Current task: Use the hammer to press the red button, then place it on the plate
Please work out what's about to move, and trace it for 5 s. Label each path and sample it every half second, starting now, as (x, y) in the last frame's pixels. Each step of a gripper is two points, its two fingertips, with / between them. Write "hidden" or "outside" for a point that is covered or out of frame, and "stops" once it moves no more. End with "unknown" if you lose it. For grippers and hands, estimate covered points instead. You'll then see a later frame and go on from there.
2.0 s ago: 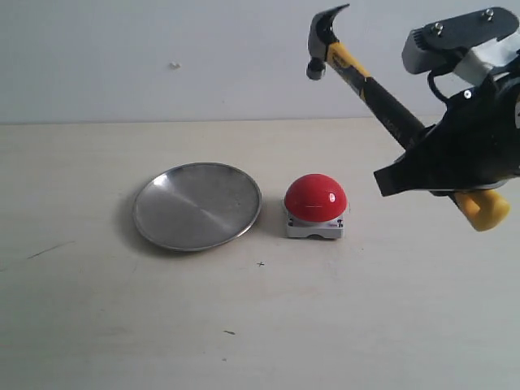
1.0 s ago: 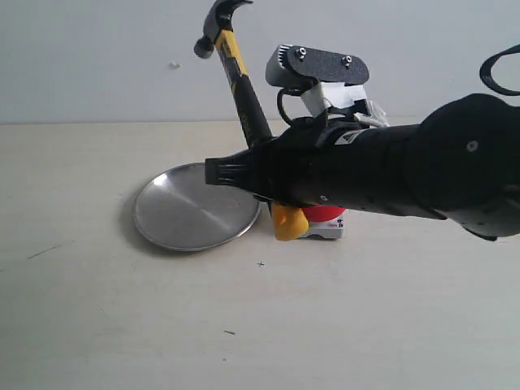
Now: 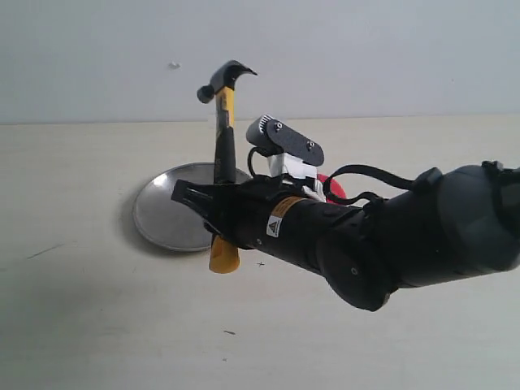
black and yellow claw hammer: (224, 165) (199, 184) (189, 192) (188, 194) (189, 195) (192, 197) (194, 199) (194, 200) (194, 202) stops
robot's right gripper: (196, 200)/(213, 207) (164, 206)/(179, 213) (159, 216)/(173, 223) (159, 218)/(174, 225) (166, 227)/(181, 233) (171, 231)/(186, 237) (168, 224)/(183, 231) (168, 224)/(183, 231) (168, 229)/(183, 236) (163, 227)/(187, 237) (163, 226)/(190, 236)

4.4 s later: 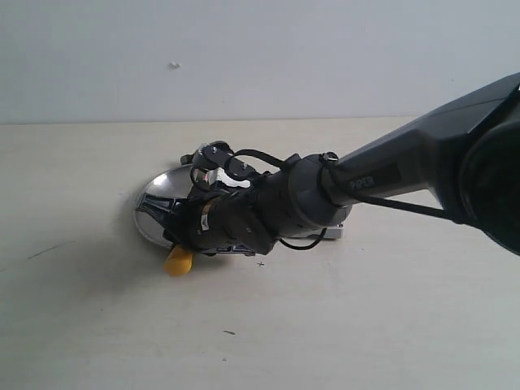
robot's right gripper: (165, 228)/(185, 236) (163, 227)/(190, 237) (173, 224)/(201, 232) (176, 223)/(205, 230) (183, 216)/(212, 222) (205, 143)/(206, 143) (399, 172)/(399, 172) outside outside outside outside

